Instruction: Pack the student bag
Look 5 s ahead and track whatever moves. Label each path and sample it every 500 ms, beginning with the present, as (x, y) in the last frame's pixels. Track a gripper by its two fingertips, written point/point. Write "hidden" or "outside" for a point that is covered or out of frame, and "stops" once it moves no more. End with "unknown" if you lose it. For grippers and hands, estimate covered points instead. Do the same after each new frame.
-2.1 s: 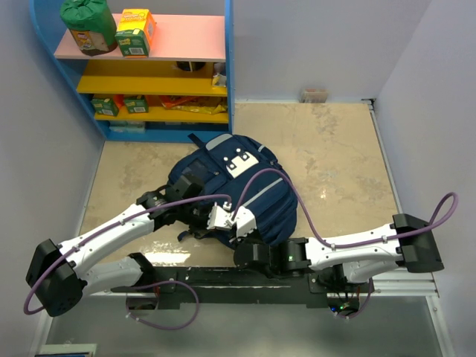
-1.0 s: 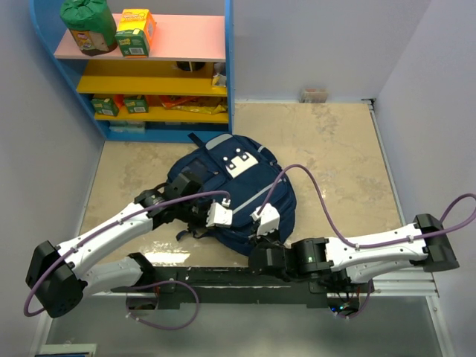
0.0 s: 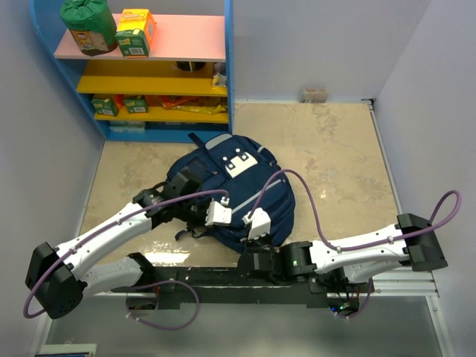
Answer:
navy blue backpack: (233, 193) (233, 193) (230, 193) (226, 195) (224, 196) stops
robot's left gripper: (214, 225)/(214, 225) (214, 224)/(214, 224) (204, 220)/(204, 220) (189, 202)/(190, 219) (223, 217)/(218, 238) (239, 232)/(235, 245) (245, 233)/(241, 247) (241, 239)/(241, 239) (234, 240)/(234, 240) (226, 235)/(221, 250) (234, 232)/(231, 249)
robot's right gripper: (245, 241)/(245, 241) (250, 242)/(250, 242) (268, 239)/(268, 239) (265, 236)/(265, 236) (262, 235)/(262, 235) (263, 234)/(263, 234) (263, 235)/(263, 235) (262, 236)/(262, 236) (263, 237)/(263, 237) (265, 234)/(265, 234) (265, 233)/(265, 233)

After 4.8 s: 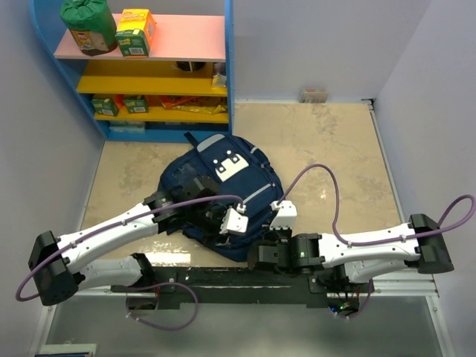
robot's left gripper: (235, 228)/(230, 247) (236, 235)/(231, 252) (238, 238)/(237, 241) (243, 241)/(242, 246) (247, 239)/(244, 259) (246, 237)/(246, 258) (247, 244)/(247, 244) (245, 249)/(245, 249) (238, 259)/(238, 259) (238, 238)/(231, 258) (247, 244)/(240, 265)
robot's right gripper: (265, 233)/(265, 233) (264, 234)/(264, 234) (266, 234)/(266, 234) (265, 235)/(265, 235) (263, 235)/(263, 235) (260, 237)/(260, 237) (260, 237)/(260, 237) (261, 230)/(261, 230) (269, 225)/(269, 225) (277, 220)/(277, 220) (276, 220)/(276, 220)

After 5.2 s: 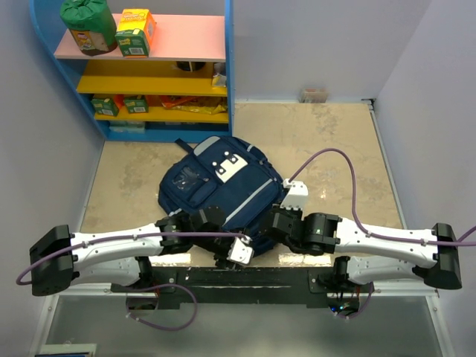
navy blue backpack: (222, 196) (221, 196) (220, 196) (218, 196) (217, 196) (216, 196) (215, 196) (214, 196) (212, 193) (213, 197) (212, 198)
robot's left gripper: (250, 246)/(244, 266) (253, 233)/(250, 255) (257, 244)/(252, 266) (259, 243)/(254, 268) (258, 242)/(255, 267) (253, 251)/(253, 251) (240, 252)/(240, 252) (228, 258)/(228, 258) (229, 247)/(229, 247) (236, 231)/(228, 254) (247, 227)/(245, 249)
robot's right gripper: (274, 220)/(274, 220) (268, 222)/(268, 222) (264, 225)/(264, 225) (262, 227)/(262, 227) (259, 228)/(259, 228) (257, 229)/(257, 229) (260, 230)/(260, 230) (259, 223)/(259, 223) (259, 206)/(259, 206) (258, 224)/(258, 224) (260, 225)/(260, 225)

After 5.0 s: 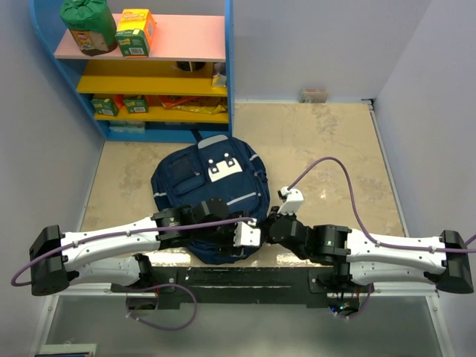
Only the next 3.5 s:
navy blue backpack: (212, 198) (211, 198) (211, 200) (211, 203) (213, 206) (218, 208) (229, 207) (234, 208)
robot's left gripper: (246, 228)/(244, 250) (247, 228)/(247, 249) (250, 231)/(250, 243) (249, 237)/(249, 237) (244, 247)/(244, 247) (239, 251)/(239, 251) (260, 180)/(260, 213) (200, 126)/(217, 151)
robot's right gripper: (260, 224)/(260, 224) (257, 227)/(257, 227) (252, 234)/(252, 234) (257, 234)/(257, 234) (268, 227)/(268, 227) (271, 205)/(271, 205) (294, 196)/(298, 197) (276, 165)/(303, 169)

